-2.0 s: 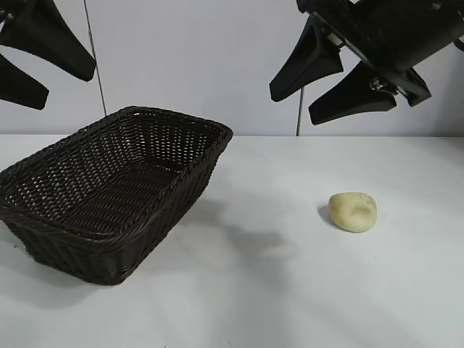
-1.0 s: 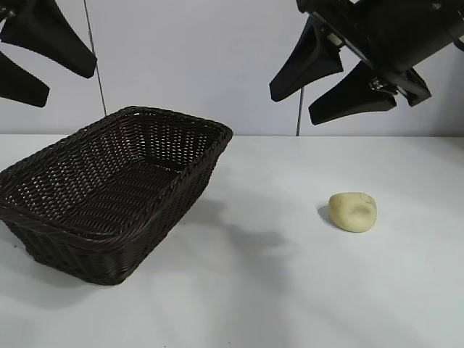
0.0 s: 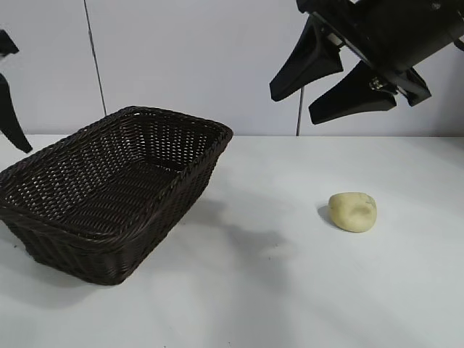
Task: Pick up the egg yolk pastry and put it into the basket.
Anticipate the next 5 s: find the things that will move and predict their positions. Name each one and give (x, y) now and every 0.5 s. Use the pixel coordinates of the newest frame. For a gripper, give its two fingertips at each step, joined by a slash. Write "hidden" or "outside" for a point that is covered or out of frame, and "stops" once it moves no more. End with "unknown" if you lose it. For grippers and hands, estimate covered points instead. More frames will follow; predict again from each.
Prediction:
dark wicker basket: (113, 192) (113, 192) (113, 192) (118, 197) (160, 190) (187, 196) (185, 204) (187, 210) stops
robot's left gripper: outside/(16, 165) outside/(31, 190) (10, 281)/(47, 246) (32, 261)/(39, 254) (57, 199)/(65, 195) (87, 175)/(94, 174) (97, 192)/(103, 191) (96, 196)/(111, 192) (66, 151)/(100, 145) outside/(19, 123) outside

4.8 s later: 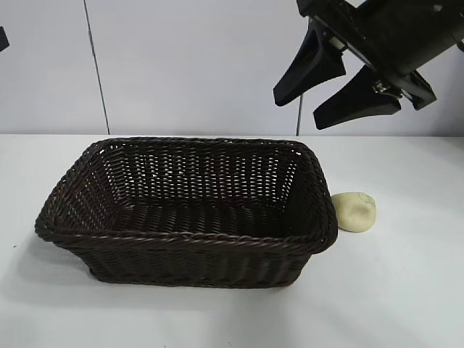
pale yellow egg yolk pastry: (352, 212) (352, 212) (352, 212) (352, 212) (352, 212) (352, 212) (353, 211) (356, 208) (373, 139) (327, 129) (247, 161)
robot's right gripper: (283, 106)/(309, 122) (284, 109)/(310, 125) (284, 110)/(311, 126) (291, 116)/(322, 132) (341, 152)/(383, 162) (372, 153)/(412, 164) (350, 197)/(387, 207) (359, 211)/(368, 214) (376, 136)/(379, 137) (335, 128)/(338, 129) (228, 142)/(232, 143)

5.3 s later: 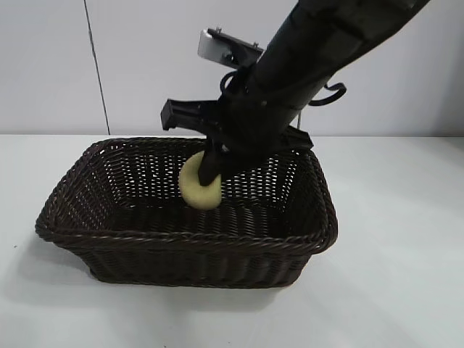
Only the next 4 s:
pale yellow egg yolk pastry: (200, 181) (206, 212) (208, 218) stops
robot's right gripper: (204, 179)/(207, 180) (197, 204)/(217, 206) (189, 123)/(219, 130) (293, 118)/(323, 120) (412, 108)/(444, 108) (457, 105)/outside outside outside outside

